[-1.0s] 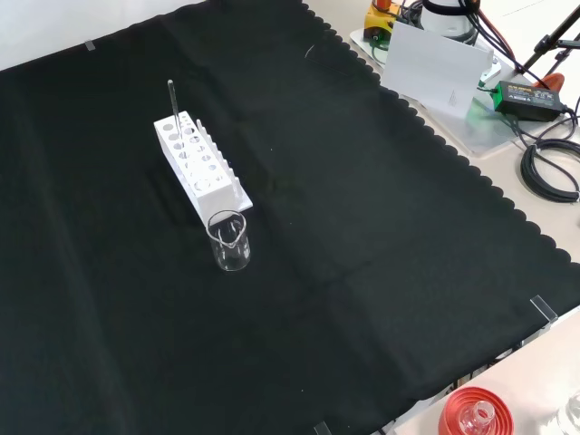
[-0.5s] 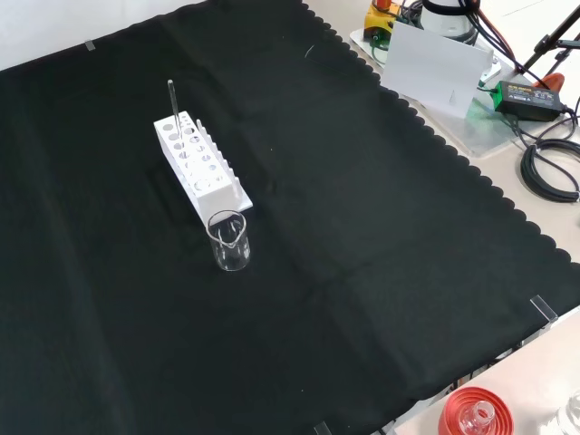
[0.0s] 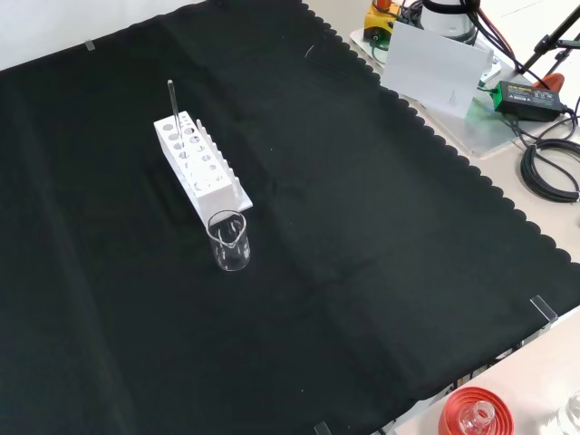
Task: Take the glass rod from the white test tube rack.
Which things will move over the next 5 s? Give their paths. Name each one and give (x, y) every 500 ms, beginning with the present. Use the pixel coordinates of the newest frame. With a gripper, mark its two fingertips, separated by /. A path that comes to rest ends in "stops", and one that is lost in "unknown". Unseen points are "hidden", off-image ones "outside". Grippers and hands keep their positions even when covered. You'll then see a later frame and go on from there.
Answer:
robot gripper: outside outside outside outside outside outside (143, 7)/(217, 24) (125, 28)/(195, 40) (121, 39)/(187, 48) (125, 49)/(188, 55) (132, 63)/(188, 65)

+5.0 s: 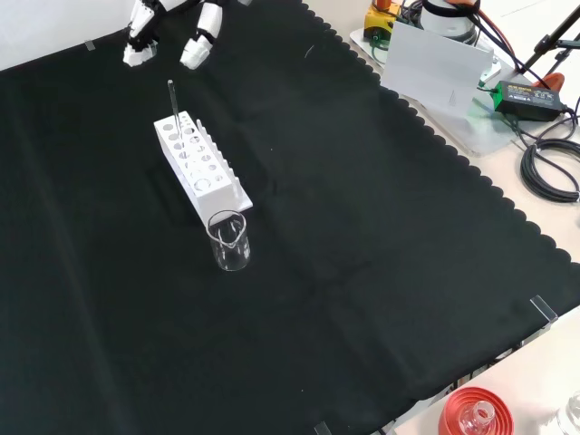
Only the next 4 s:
glass rod: (179, 127) (179, 127) (179, 127) (179, 127) (179, 127) (179, 127) (179, 123) (178, 114) (176, 104)
robot gripper: (132, 63)/(188, 65) (131, 75)/(184, 78) (138, 90)/(187, 91) (148, 99)/(190, 100) (153, 102)/(189, 102) (156, 104)/(186, 103) (160, 100)/(183, 99) (165, 87)/(183, 87) (169, 75)/(182, 76)

